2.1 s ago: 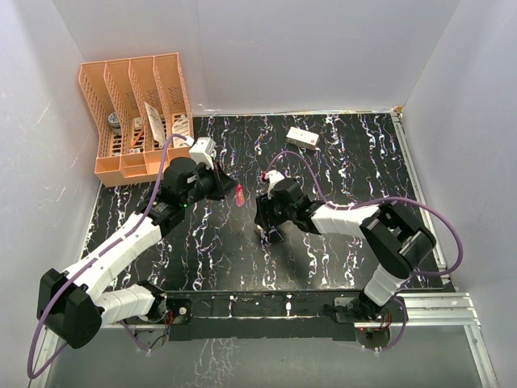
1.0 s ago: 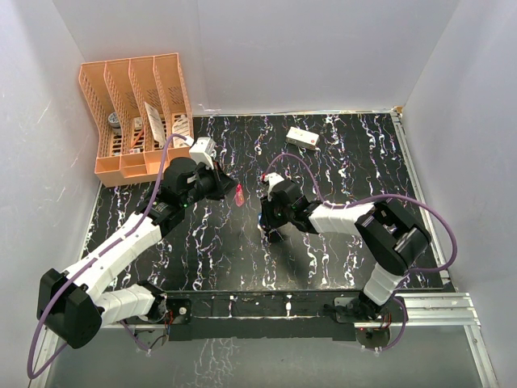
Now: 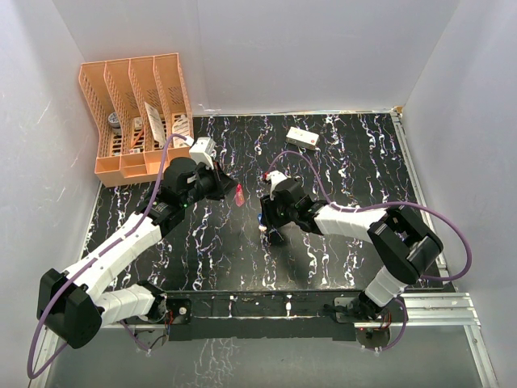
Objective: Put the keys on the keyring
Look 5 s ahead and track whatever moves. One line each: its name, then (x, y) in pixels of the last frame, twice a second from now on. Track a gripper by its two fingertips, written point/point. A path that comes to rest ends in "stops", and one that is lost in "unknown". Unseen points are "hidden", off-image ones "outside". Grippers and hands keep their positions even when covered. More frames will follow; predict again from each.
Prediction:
keyring with pink strap: (239, 195) (239, 195) (239, 195) (239, 195) (240, 197) (244, 196) (246, 196) (249, 199) stops
blue-headed key: (262, 224) (262, 224) (262, 222) (263, 222) (268, 221) (261, 215) (248, 209) (247, 204) stops
robot's left gripper: (236, 182)/(237, 182) (236, 182)/(237, 182) (236, 182)/(237, 182) (236, 183)/(237, 183) (236, 183)/(237, 183) (241, 183)/(242, 183) (244, 183)/(245, 183) (247, 186)/(247, 186) stops
robot's right gripper: (262, 221)/(269, 217) (262, 224)/(270, 221) (264, 225)/(269, 222) (266, 224)/(267, 223) (268, 213)/(269, 212) (263, 212)/(264, 211) (251, 202)/(252, 202) (248, 197)/(249, 197) stops

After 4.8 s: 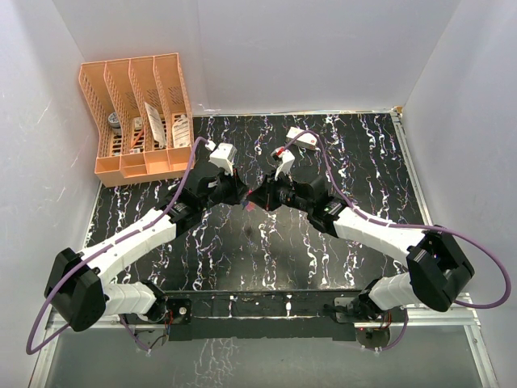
keyring with pink strap: (249, 201) (250, 200) (249, 198) (252, 199) (258, 197) (263, 194) (266, 192) (268, 191) (267, 205) (259, 209) (261, 213)
blue-headed key: (245, 202) (247, 200) (250, 200) (254, 199) (260, 200) (259, 201) (265, 200) (265, 200) (265, 207) (260, 209) (259, 213)
robot's left gripper: (248, 188)/(249, 188) (248, 188)/(249, 188) (250, 188)/(251, 189) (255, 189)/(256, 189) (260, 190)/(261, 191) (263, 191)/(264, 192) (265, 193)/(266, 194) (266, 195)/(266, 195) (264, 199)/(265, 200) (260, 202)/(260, 202) (259, 202)/(260, 203)
robot's right gripper: (247, 196)/(248, 195) (250, 194)/(251, 193) (253, 191)/(254, 191) (256, 190)/(257, 189) (262, 190)/(263, 190) (265, 189)/(266, 189) (269, 190)/(270, 189) (270, 189)/(273, 188) (270, 183)/(281, 177) (277, 190)/(287, 184) (269, 196)/(275, 192)

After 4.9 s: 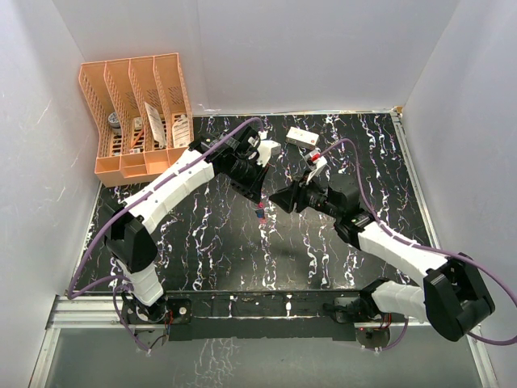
keyring with pink strap: (261, 213) (262, 213) (263, 211) (264, 211) (265, 211) (265, 210) (265, 207) (265, 204) stops
blue-headed key: (259, 213) (261, 213) (262, 211) (263, 211) (263, 211) (263, 210) (263, 207) (263, 205) stops
robot's left gripper: (259, 202)/(260, 203) (261, 203)/(262, 204) (263, 201)/(263, 201) (263, 201)/(264, 202) (263, 202)/(264, 202) (263, 200)/(264, 201) (263, 198)/(266, 199) (260, 196)/(269, 201) (253, 184)/(266, 191) (242, 184)/(253, 191) (243, 180)/(253, 188)
robot's right gripper: (270, 196)/(277, 191) (266, 197)/(270, 194) (265, 199)/(270, 195) (265, 199)/(269, 196) (264, 198)/(269, 195) (264, 196)/(265, 196) (265, 194)/(266, 194) (266, 193)/(267, 192) stops

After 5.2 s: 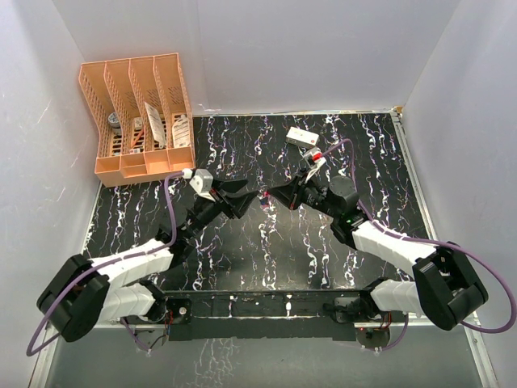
blue-headed key: (263, 200) (262, 199) (262, 197) (262, 195) (262, 195) (261, 194) (261, 194) (261, 194) (260, 195) (259, 195) (256, 192)
robot's left gripper: (249, 181)/(258, 190) (259, 188)/(264, 195) (261, 191)/(266, 197) (258, 188)/(263, 194) (242, 170)/(248, 175) (257, 173)/(259, 179) (259, 177)/(260, 183) (258, 173)/(260, 178) (261, 178)/(262, 182) (262, 180)/(262, 181) (257, 176)/(257, 177)
robot's right gripper: (268, 189)/(268, 188) (267, 187)/(268, 187) (267, 186)/(267, 185) (267, 186)/(267, 185) (267, 185)/(268, 184) (267, 184)/(268, 184) (267, 185)/(268, 184) (267, 185)/(268, 184) (266, 184)/(266, 184) (265, 185)/(266, 184) (264, 184)/(271, 177)

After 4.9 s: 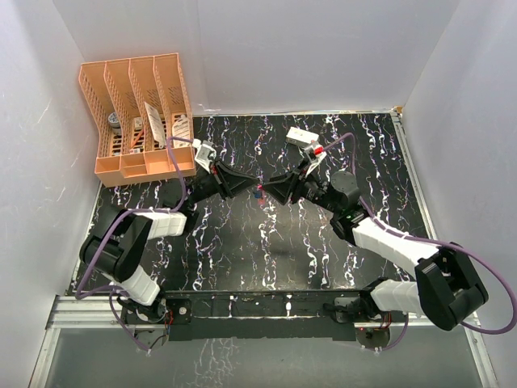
keyring with pink strap: (260, 194) (253, 185) (261, 184) (262, 186) (262, 193) (265, 189) (268, 184) (269, 184) (264, 187) (260, 197) (262, 197)
blue-headed key: (257, 193) (250, 184) (258, 185) (259, 185) hidden hidden hidden hidden hidden (268, 205) (268, 205)
robot's left gripper: (259, 179)/(259, 179) (253, 167)/(253, 167) (260, 169)/(261, 169) (266, 177)/(267, 177) (266, 175)/(267, 175) (264, 182)/(265, 182) (264, 189)/(264, 189) (264, 191)/(265, 191) (266, 195)/(266, 195) (268, 198)/(268, 198) (251, 201)/(257, 201)
robot's right gripper: (263, 184)/(270, 178) (267, 185)/(276, 178) (256, 194)/(272, 183) (253, 188)/(269, 179) (259, 183)/(267, 179) (265, 185)/(271, 182) (267, 186)/(274, 182) (268, 185)/(276, 180) (268, 183)/(278, 177) (267, 176)/(279, 169) (270, 178)/(286, 173)

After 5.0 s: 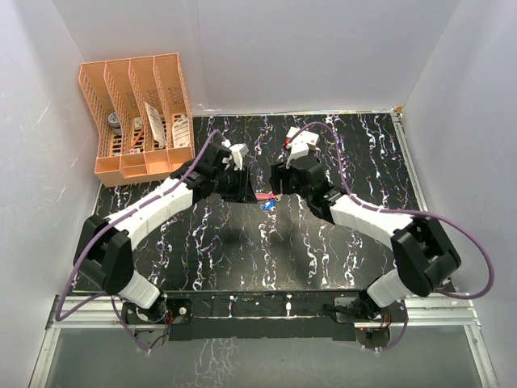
keyring with pink strap: (263, 196) (261, 196) (261, 196) (261, 196) (262, 196) (264, 195) (272, 190) (274, 191) (270, 195) (267, 199) (267, 198)
blue-headed key: (268, 205) (267, 206) (267, 206) (267, 205) (268, 204) (273, 199) (275, 187) (274, 185) (269, 191) (265, 197) (265, 197)
robot's left gripper: (250, 201)/(257, 201) (243, 201)/(251, 200) (242, 198)/(250, 198) (242, 198)/(250, 197) (242, 197)/(250, 197) (241, 197)/(249, 197) (242, 189)/(252, 190) (237, 176)/(251, 181) (242, 186)/(255, 200) (243, 184)/(253, 197) (249, 187)/(256, 197)
robot's right gripper: (270, 180)/(286, 175) (268, 202)/(281, 200) (267, 200)/(277, 199) (271, 198)/(278, 198) (273, 197)/(276, 197) (276, 187)/(277, 187) (281, 174)/(282, 174) (274, 177)/(275, 177) (269, 182)/(270, 181) (267, 189)/(267, 188) (267, 189)/(268, 188)

